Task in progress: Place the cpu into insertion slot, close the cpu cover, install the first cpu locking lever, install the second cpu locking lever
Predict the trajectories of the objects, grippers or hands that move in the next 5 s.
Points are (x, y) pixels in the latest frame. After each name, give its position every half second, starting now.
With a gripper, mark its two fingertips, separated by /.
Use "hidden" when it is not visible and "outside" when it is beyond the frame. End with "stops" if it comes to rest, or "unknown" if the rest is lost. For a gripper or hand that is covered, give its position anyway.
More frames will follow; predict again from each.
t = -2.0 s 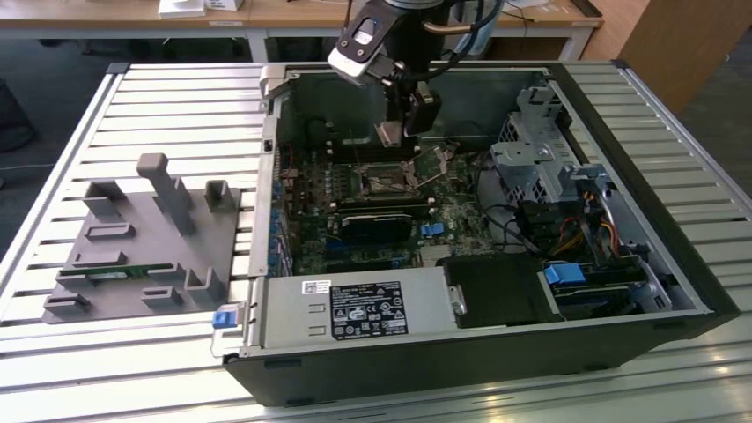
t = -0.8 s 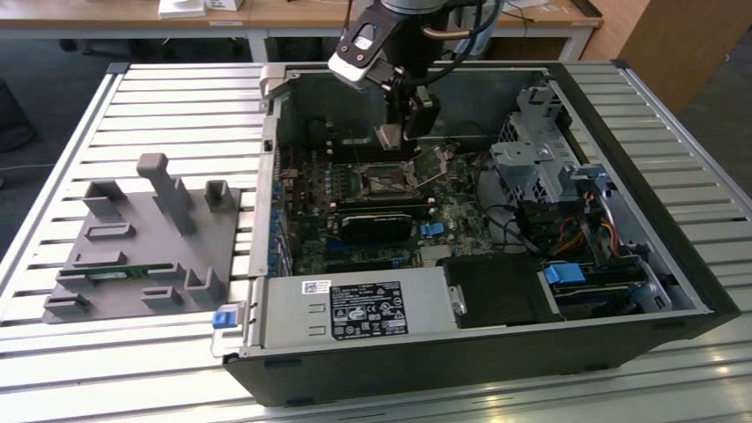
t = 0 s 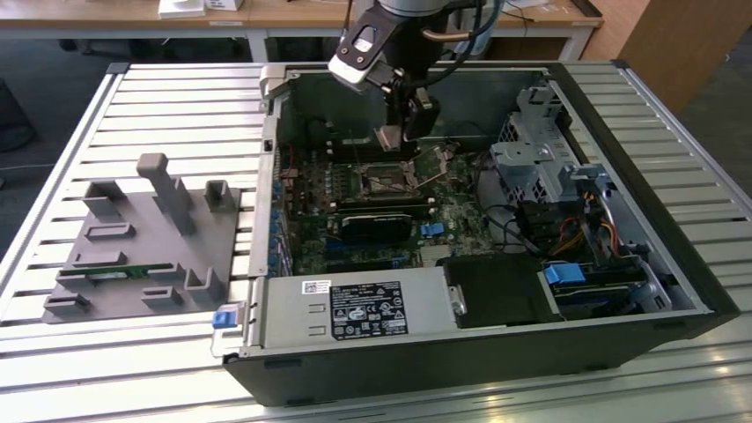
square silver CPU: (395, 136) (395, 140) (393, 143) (392, 146) (392, 148) stops
gripper: (406, 161)/(394, 139) (405, 165)/(394, 142) (404, 168)/(395, 145) (403, 171)/(395, 148) (401, 173)/(394, 150) stops

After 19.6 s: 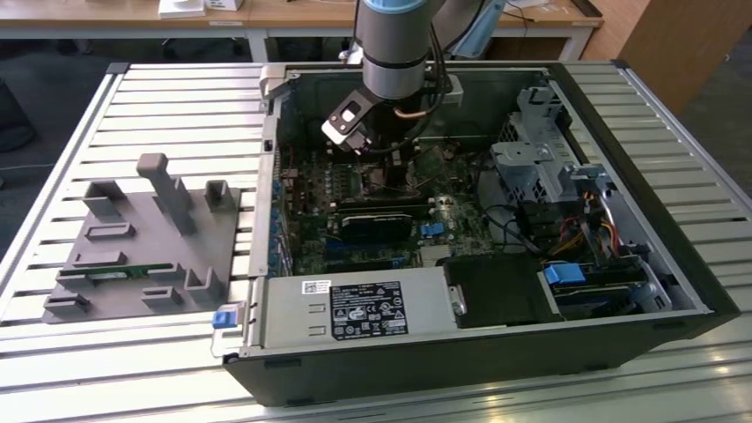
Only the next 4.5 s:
gripper: (390, 200)/(385, 176) (390, 200)/(385, 176) (390, 199)/(386, 175) (390, 195)/(386, 171) (390, 190)/(387, 175) (389, 186)/(388, 181) stops

